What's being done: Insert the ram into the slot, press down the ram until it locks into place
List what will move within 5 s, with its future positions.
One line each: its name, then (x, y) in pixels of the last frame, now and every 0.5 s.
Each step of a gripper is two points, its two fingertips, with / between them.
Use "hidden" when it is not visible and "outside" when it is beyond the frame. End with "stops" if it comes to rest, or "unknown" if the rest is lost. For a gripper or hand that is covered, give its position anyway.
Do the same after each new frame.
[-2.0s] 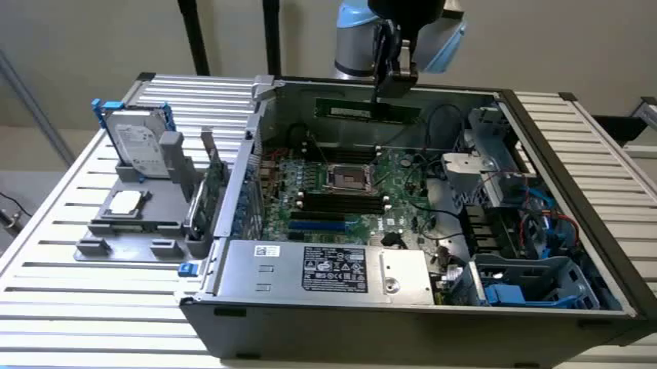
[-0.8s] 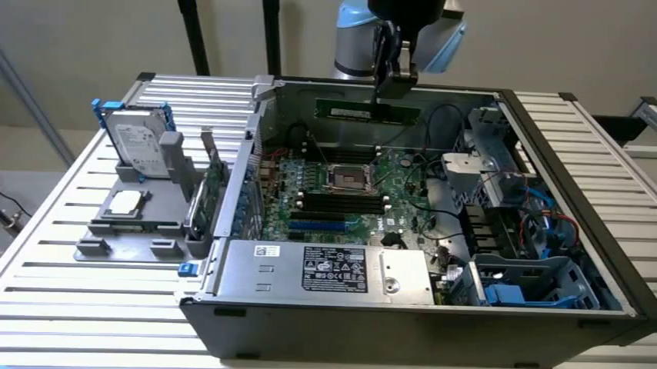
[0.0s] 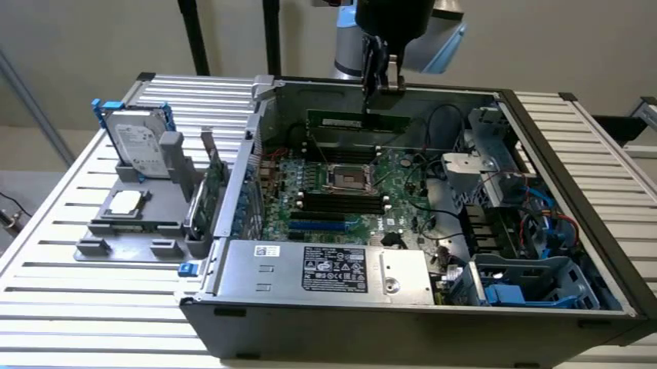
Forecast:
green RAM stick: (358, 122) (357, 127) (356, 133) (355, 138) (354, 143) (353, 148) (352, 153) (351, 158) (350, 162) (350, 167) (350, 171)
gripper: (371, 114)/(371, 115) (368, 119)/(368, 121) (367, 125)/(367, 126) (366, 130)/(366, 132) (365, 135)/(365, 137) (364, 141)/(364, 142) (363, 145)/(363, 147) (362, 150)/(362, 152) (361, 155)/(361, 156) (361, 159)/(361, 161) (361, 164)/(361, 165)

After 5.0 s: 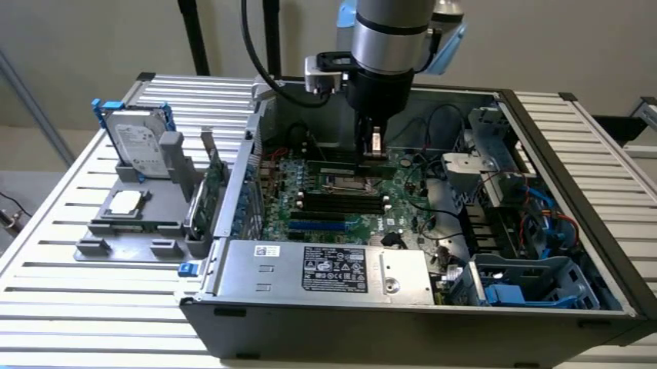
green RAM stick: (350, 171) (349, 175) (348, 179) (347, 183) (347, 187) (346, 189) (345, 192) stops
gripper: (361, 164)/(361, 165) (360, 168)/(360, 170) (358, 172)/(358, 174) (356, 177)/(356, 178) (355, 181)/(355, 182) (354, 185)/(354, 186) (354, 188)/(354, 189) stops

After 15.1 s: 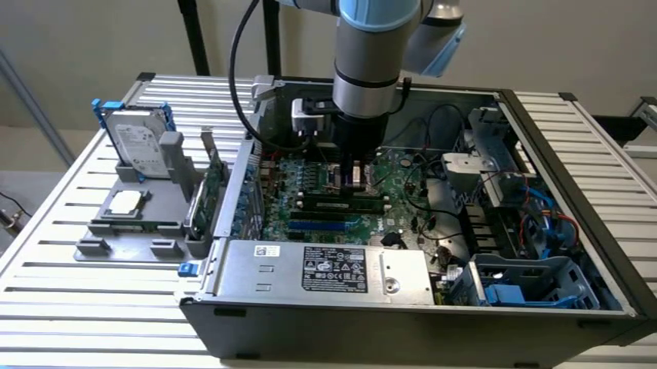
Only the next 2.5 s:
gripper: (345, 191)/(346, 191) (345, 192)/(345, 193) (346, 187)/(346, 187) (348, 180)/(349, 180) stops

